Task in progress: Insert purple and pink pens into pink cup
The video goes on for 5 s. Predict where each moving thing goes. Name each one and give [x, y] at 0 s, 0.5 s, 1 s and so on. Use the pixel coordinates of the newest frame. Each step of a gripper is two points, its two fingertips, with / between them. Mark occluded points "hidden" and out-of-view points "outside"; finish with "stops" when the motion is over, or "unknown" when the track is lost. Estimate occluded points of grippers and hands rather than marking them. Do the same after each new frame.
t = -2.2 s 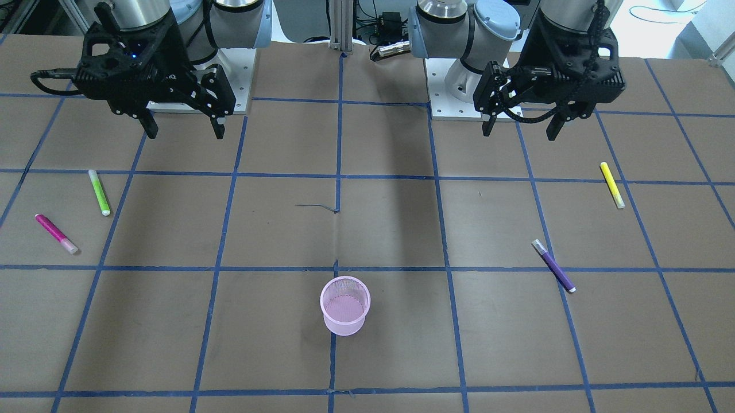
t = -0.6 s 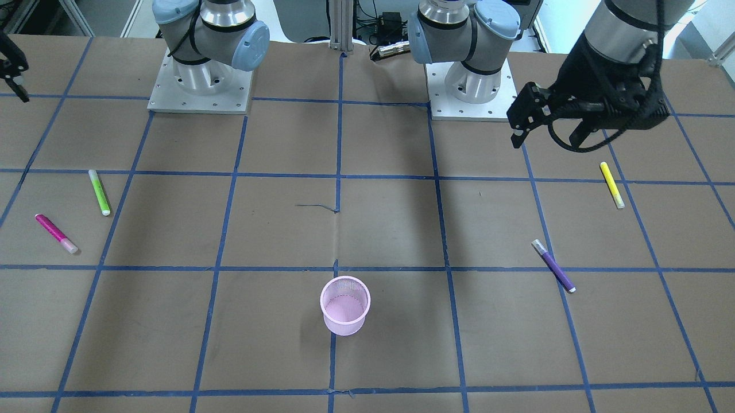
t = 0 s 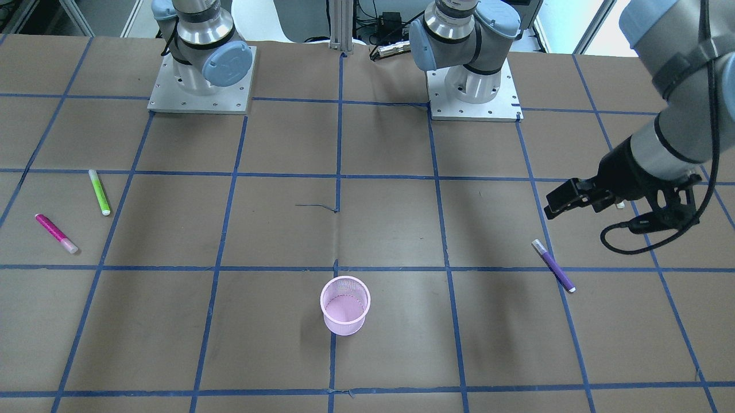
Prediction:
pink pen: [56, 233] [56, 233] [56, 233] [56, 233] [56, 233] [56, 233] [56, 233] [50, 231] [39, 227] [92, 225] [145, 223]
robot's left gripper: [590, 208]/[547, 214] [594, 246]/[560, 257] [591, 261]/[563, 277] [582, 265]/[558, 285] [574, 268]/[553, 288] [567, 272]/[554, 285] [566, 275]/[554, 285] [565, 279]/[557, 287] [564, 282]/[559, 286] [562, 282]/[558, 286] [555, 279]/[550, 283]
robot's right gripper: outside [9, 176]/outside [33, 203]/outside [52, 206]/[20, 235] [62, 210]/[39, 231] [58, 217]/[41, 232] [57, 221]/[45, 231] [53, 221]/[45, 228] [26, 213]/[18, 219] [38, 204]/[29, 210] [133, 207]/[124, 213]

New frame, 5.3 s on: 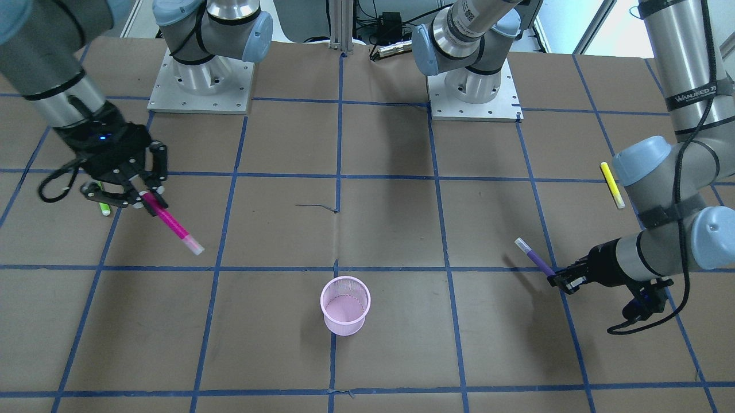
pink pen: [172, 223] [244, 243] [316, 264] [340, 273] [347, 287] [351, 305] stops
purple pen: [540, 262] [540, 260] [541, 258] [541, 258] [540, 258] [538, 257] [504, 263] [459, 270] [415, 282] [371, 294] [356, 296]
robot's left gripper: [554, 277]/[549, 281] [555, 275]/[551, 279] [556, 275]/[551, 279] [556, 275]/[551, 278] [555, 274]/[550, 278] [553, 274]/[547, 278] [538, 273]/[532, 277] [481, 286]/[473, 288] [417, 298]/[407, 299] [372, 307]/[361, 305] [356, 313]/[345, 311]
robot's right gripper: [191, 203]/[183, 209] [259, 202]/[252, 207] [306, 238]/[299, 245] [332, 250]/[326, 257] [330, 255]/[325, 261] [333, 246]/[307, 273] [260, 204]/[203, 232] [208, 136]/[141, 143] [203, 122]/[139, 125] stops

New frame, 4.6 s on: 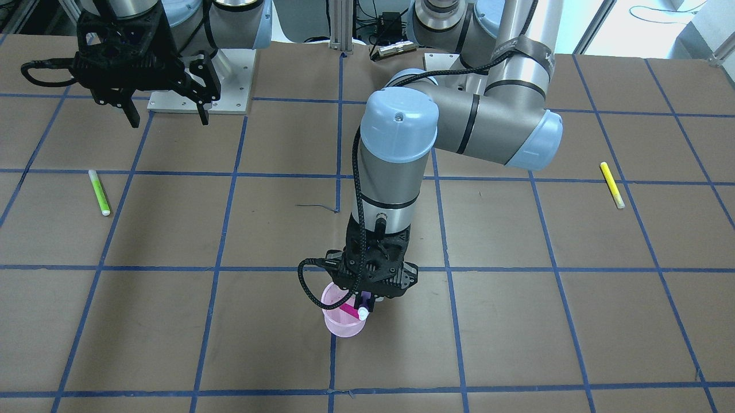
purple pen: [365, 296] [355, 296] [345, 296] [340, 297] [339, 298] [339, 298] [337, 301] stops
robot's left gripper: [369, 307]/[359, 306] [354, 314]/[343, 311] [341, 310]/[331, 307] [341, 309]/[331, 307] [340, 312]/[330, 310] [340, 314]/[331, 311] [346, 314]/[335, 311] [368, 314]/[326, 304] [413, 293]/[361, 283] [497, 237]/[442, 232] [525, 172]/[468, 169]

